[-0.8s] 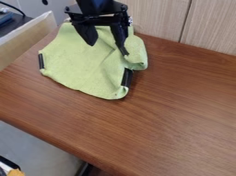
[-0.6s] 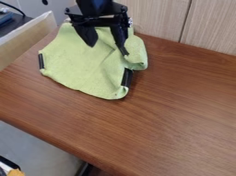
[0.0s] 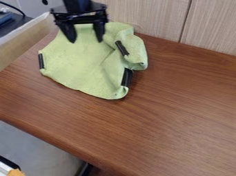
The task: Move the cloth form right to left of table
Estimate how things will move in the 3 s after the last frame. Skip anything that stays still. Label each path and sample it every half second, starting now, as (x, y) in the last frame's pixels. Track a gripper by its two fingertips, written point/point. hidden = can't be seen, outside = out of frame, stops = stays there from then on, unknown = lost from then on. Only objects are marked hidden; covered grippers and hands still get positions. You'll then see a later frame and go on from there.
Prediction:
green cloth with black tape: (96, 58) (96, 58) (96, 58) (91, 61) (80, 67) (69, 73) (62, 78)
black robot gripper: (73, 43)/(100, 42) (64, 59)/(90, 59) (63, 66)/(87, 66) (56, 71)/(81, 71) (44, 78)/(69, 78) (31, 84)/(58, 84) (23, 89)/(51, 88)

